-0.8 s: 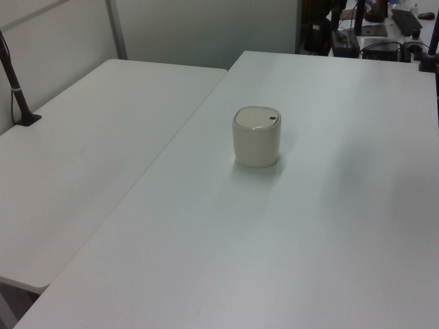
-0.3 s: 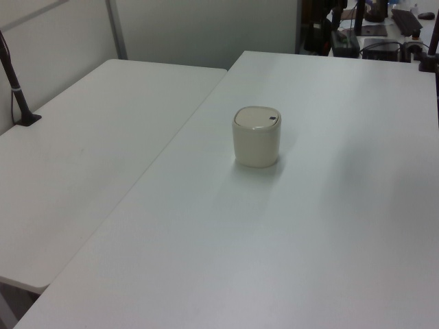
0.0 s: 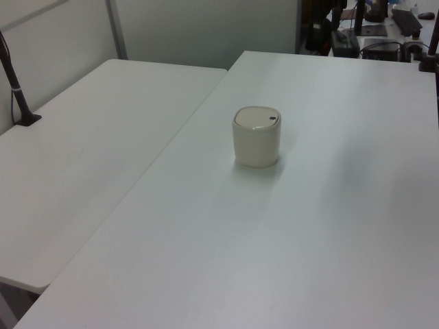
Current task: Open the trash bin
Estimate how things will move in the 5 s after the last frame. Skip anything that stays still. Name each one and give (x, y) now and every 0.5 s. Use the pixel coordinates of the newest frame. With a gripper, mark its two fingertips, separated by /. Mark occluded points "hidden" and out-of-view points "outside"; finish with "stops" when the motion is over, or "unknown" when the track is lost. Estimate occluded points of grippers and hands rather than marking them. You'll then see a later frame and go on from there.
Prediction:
gripper: (334, 28)/(318, 38) (332, 31)/(316, 39) (329, 36)/(313, 44) (327, 41)/(312, 49) (306, 54)/(302, 56) (289, 65)/(288, 65) (278, 93)/(278, 94) (270, 109)/(269, 110) (267, 118)/(266, 119) (266, 114)/(266, 114) (307, 66)/(303, 70)

